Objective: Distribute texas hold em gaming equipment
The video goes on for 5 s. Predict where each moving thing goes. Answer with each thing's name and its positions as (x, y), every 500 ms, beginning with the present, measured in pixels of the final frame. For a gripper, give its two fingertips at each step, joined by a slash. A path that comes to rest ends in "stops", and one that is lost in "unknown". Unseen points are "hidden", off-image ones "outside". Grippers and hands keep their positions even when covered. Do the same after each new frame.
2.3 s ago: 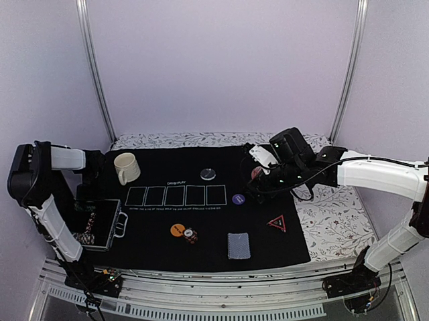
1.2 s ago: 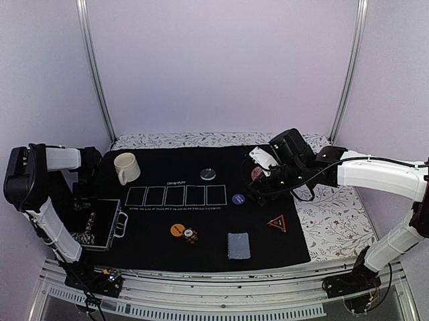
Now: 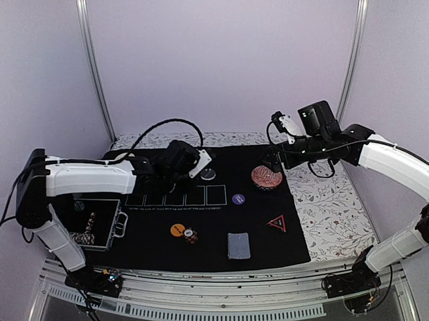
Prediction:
green poker chip stack: hidden (231, 180) (232, 198) (233, 213) hidden hidden hidden hidden (236, 212) stops
green poker chip stack: hidden (232, 178) (233, 197) (234, 211) hidden hidden hidden hidden (244, 220) stops
left gripper: (189, 186)/(193, 181) (227, 184)/(232, 175) (229, 202)/(235, 196) (231, 215)/(237, 211) (231, 215)/(237, 211) (232, 215)/(238, 211) (232, 215)/(238, 211) (231, 215)/(238, 211) (227, 213)/(238, 207) (222, 209)/(235, 202) (214, 205)/(227, 198)
right gripper: (264, 162)/(273, 171) (264, 164)/(273, 173) (265, 177)/(275, 185) (262, 190)/(273, 197) (250, 202)/(257, 209) (238, 211)/(244, 219) (237, 212)/(242, 220) (236, 213)/(242, 220) (238, 211)/(244, 218) (241, 208)/(247, 216) (250, 211)/(257, 219)

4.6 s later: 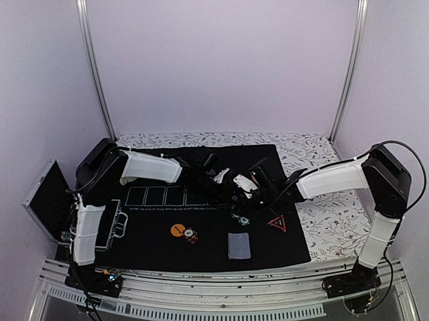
left gripper: (221, 208)/(234, 201) (212, 204)/(225, 197) (203, 187)/(214, 181) (192, 175)/(201, 170) (182, 171)/(190, 166) (174, 171)/(184, 165) (169, 173)/(178, 168) (168, 177)/(177, 171) stops
right gripper: (241, 208)/(247, 216) (253, 212)/(259, 219) (255, 210)/(262, 217) (255, 208)/(263, 213) (250, 207)/(260, 211) (244, 207)/(256, 210) (239, 213)/(252, 215) (238, 220)/(251, 221) (239, 219)/(251, 220) (240, 212)/(252, 211) (239, 209)/(251, 207)

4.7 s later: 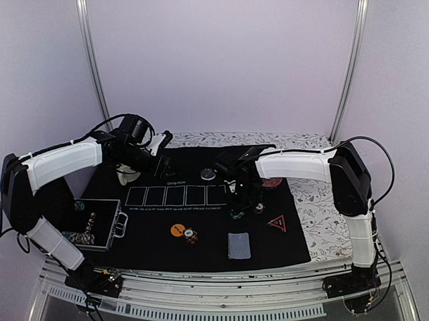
right gripper: (239, 209)/(251, 207) (239, 209)/(251, 207) (238, 209)/(251, 207) (238, 211)/(251, 209) (234, 209)/(252, 207) (233, 208)/(251, 205) (231, 205)/(247, 203) (228, 207)/(245, 205) (227, 209)/(244, 207) stops

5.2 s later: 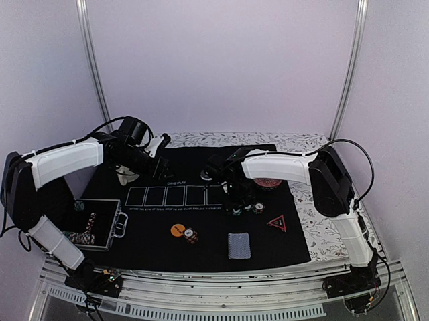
blue-backed card deck: (239, 245) (239, 245) (239, 245) (239, 245) (239, 245) (239, 245) (239, 245) (237, 247) (237, 245) (227, 235) (225, 240)
left gripper: (164, 179)/(174, 173) (164, 179)/(174, 174) (168, 182)/(179, 175) (174, 189)/(186, 180) (178, 197)/(191, 186) (181, 203)/(195, 192) (180, 203)/(194, 192) (174, 199)/(188, 188) (172, 192)/(186, 180) (168, 194)/(182, 184) (168, 195)/(181, 185)
right gripper: (228, 212)/(243, 210) (229, 202)/(245, 200) (235, 207)/(252, 206) (235, 224)/(256, 222) (228, 239)/(257, 235) (223, 252)/(257, 245) (221, 253)/(257, 246) (226, 253)/(250, 248) (228, 253)/(249, 243) (226, 228)/(233, 245) (226, 230)/(230, 250)

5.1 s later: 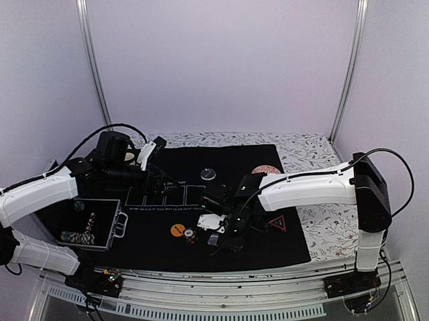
blue-backed card deck: (225, 241) (226, 243) (227, 243) (227, 243) (227, 243) (227, 243) (225, 243) (223, 241) (221, 240) (217, 220) (202, 200)
left gripper: (168, 195)/(181, 185) (165, 189)/(177, 180) (173, 173)/(181, 166) (207, 237)/(217, 219) (220, 254)/(230, 232) (223, 254)/(230, 234) (223, 252)/(228, 233) (221, 251)/(226, 232) (219, 250)/(223, 231) (214, 230)/(219, 211) (199, 211)/(205, 191)
right gripper: (227, 231)/(230, 250) (227, 233)/(227, 257) (227, 231)/(222, 257) (262, 216)/(268, 237) (264, 213)/(271, 232) (264, 215)/(271, 234) (265, 216)/(272, 234) (267, 215)/(274, 231) (269, 213)/(276, 229) (259, 204)/(262, 216) (220, 180)/(222, 192)

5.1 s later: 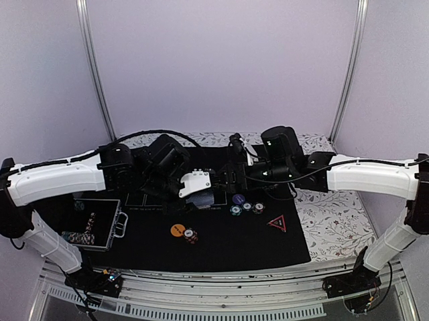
blue-backed card deck: (199, 197) (194, 193) (195, 193) (196, 193) (196, 194) (196, 194) (195, 195) (193, 194) (191, 193) (188, 186) (186, 184)
blue-backed playing card: hidden hidden hidden hidden (198, 192) (198, 192) (199, 193) (210, 182) (221, 171) (232, 188) (218, 227)
left gripper: (196, 208)/(202, 189) (192, 203)/(197, 184) (191, 203)/(197, 184) (191, 203)/(196, 184) (191, 205)/(196, 185) (191, 205)/(196, 185) (191, 206)/(196, 187) (190, 204)/(196, 185) (190, 203)/(195, 183) (186, 196)/(191, 177) (184, 194)/(189, 175)
right gripper: (213, 176)/(214, 188) (203, 182)/(201, 193) (206, 181)/(204, 192) (209, 180)/(208, 192) (211, 182)/(210, 192) (213, 181)/(212, 191) (208, 190)/(207, 194) (220, 180)/(220, 183) (233, 169)/(233, 172) (243, 185)/(243, 188) (229, 221)/(229, 223)

